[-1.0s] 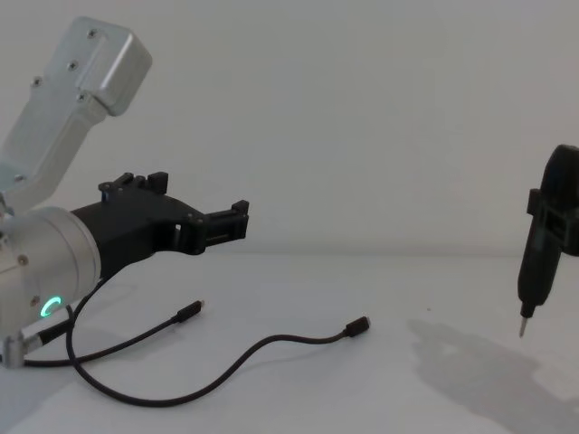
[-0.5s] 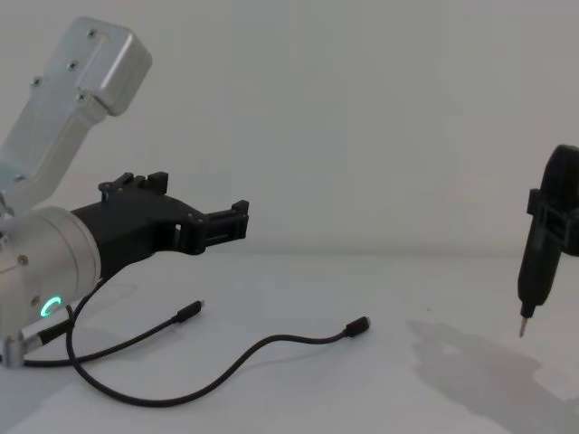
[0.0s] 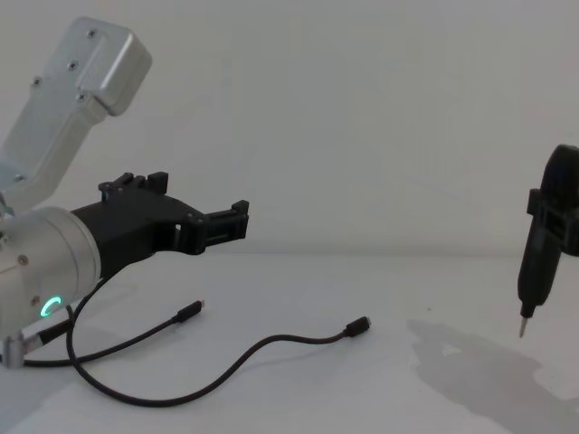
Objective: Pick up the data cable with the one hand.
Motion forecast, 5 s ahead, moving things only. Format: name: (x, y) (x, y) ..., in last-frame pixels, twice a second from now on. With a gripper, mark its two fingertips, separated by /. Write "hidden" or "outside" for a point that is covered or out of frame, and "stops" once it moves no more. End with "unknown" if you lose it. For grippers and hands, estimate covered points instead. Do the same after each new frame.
black voltage tester pen: (548, 231) (548, 231) (527, 217) (476, 189) (430, 166) (412, 161) (408, 161) stops
robot's left gripper: (169, 178)/(243, 209) (169, 178)/(243, 209) (169, 178)/(243, 209) (169, 178)/(243, 209) (180, 185)/(252, 217) (206, 219)/(272, 253) (223, 254)/(283, 294) (245, 272)/(303, 315) (241, 295)/(297, 339) (226, 313)/(283, 357) (231, 324)/(270, 355)
robot's right gripper: (539, 199)/(562, 196) (539, 199)/(562, 196) (529, 193)/(552, 190) (462, 156)/(483, 152) (417, 134)/(437, 130) (403, 128)/(422, 125) (400, 130)/(419, 127) (398, 133)/(416, 130) (395, 133)/(414, 131) (394, 135)/(413, 132) (399, 132)/(417, 130)

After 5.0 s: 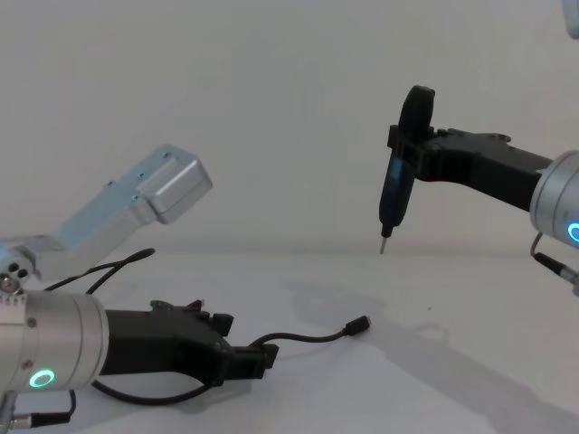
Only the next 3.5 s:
black data cable: (172, 350) (166, 343) stops
black voltage tester pen: (404, 163) (406, 162) (394, 186) (373, 202) (364, 212) (358, 222) (358, 229) (360, 231)
robot's left gripper: (231, 324)/(270, 355) (239, 335)/(254, 346) (242, 339)/(246, 342) stops
robot's right gripper: (399, 132)/(417, 130) (400, 132)/(419, 130) (386, 157)/(404, 155) (366, 171)/(384, 169) (356, 183)/(373, 180) (350, 193)/(368, 190) (349, 201)/(366, 198) (351, 203)/(369, 200)

